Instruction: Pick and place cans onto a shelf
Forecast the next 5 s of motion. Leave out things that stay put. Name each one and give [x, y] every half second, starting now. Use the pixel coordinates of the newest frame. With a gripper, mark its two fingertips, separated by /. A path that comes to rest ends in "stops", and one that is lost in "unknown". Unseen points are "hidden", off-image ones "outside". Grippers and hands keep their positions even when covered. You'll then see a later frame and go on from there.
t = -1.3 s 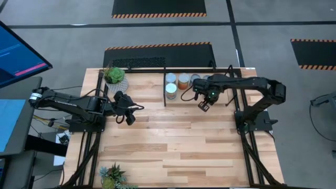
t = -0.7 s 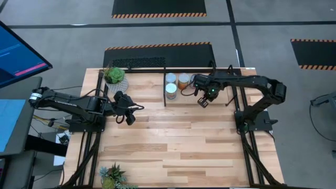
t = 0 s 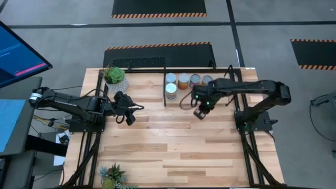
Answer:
robot's left gripper: [136, 105]/[138, 108] [138, 112]/[139, 115] [132, 108]/[133, 112] [130, 108]/[130, 111] [127, 107]/[128, 110] [130, 110]/[130, 113] [131, 114]/[130, 118] stops
robot's right gripper: [202, 112]/[203, 111] [198, 127]/[198, 125] [203, 127]/[203, 126] [209, 122]/[208, 121] [209, 118]/[209, 117] stops

